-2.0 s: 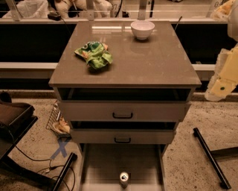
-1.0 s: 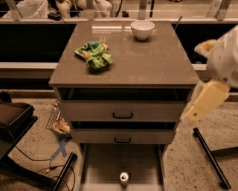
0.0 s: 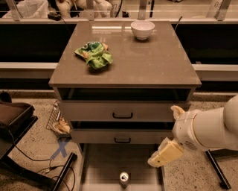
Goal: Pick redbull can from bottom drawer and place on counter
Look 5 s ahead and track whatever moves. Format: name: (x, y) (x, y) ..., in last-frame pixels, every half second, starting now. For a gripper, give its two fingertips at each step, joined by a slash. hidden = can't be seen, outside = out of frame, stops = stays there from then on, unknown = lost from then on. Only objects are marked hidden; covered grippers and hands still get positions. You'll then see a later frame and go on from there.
robot gripper: (150, 162)/(172, 107) (149, 162)/(171, 109) (152, 164)/(171, 118) (156, 169)/(171, 129) (163, 181)/(172, 142) (158, 183)/(165, 145) (151, 184)/(158, 146) (146, 190)/(149, 155) (145, 190)/(145, 159) (142, 190)/(141, 160) (135, 190)/(135, 159)

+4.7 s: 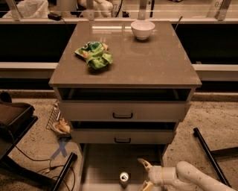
redbull can: (124, 180) (124, 180) (124, 180) (124, 181) (123, 184) (123, 184) (124, 181) (127, 174) (132, 162) (137, 153) (139, 148)
robot gripper: (139, 190)/(139, 159) (133, 190)/(133, 159) (129, 190)/(129, 161) (124, 190)/(124, 166) (119, 188)/(119, 176) (119, 188)/(119, 177) (120, 184)/(120, 173) (123, 176)/(122, 165) (127, 163)/(127, 152) (131, 152)/(131, 142) (133, 147)/(133, 137)

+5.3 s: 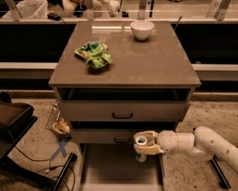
redbull can: (141, 149) (150, 135) (162, 107) (169, 78) (166, 61) (164, 44) (158, 38) (155, 44) (155, 47) (154, 49) (154, 49)
robot gripper: (134, 147)/(135, 137) (143, 131)/(145, 121) (154, 100)/(157, 92) (161, 69)/(166, 62) (159, 51)/(164, 45) (157, 34)/(162, 28) (151, 28)/(156, 22) (149, 35)/(153, 29) (148, 38)/(153, 32) (148, 42)/(152, 33) (147, 47)/(153, 32)

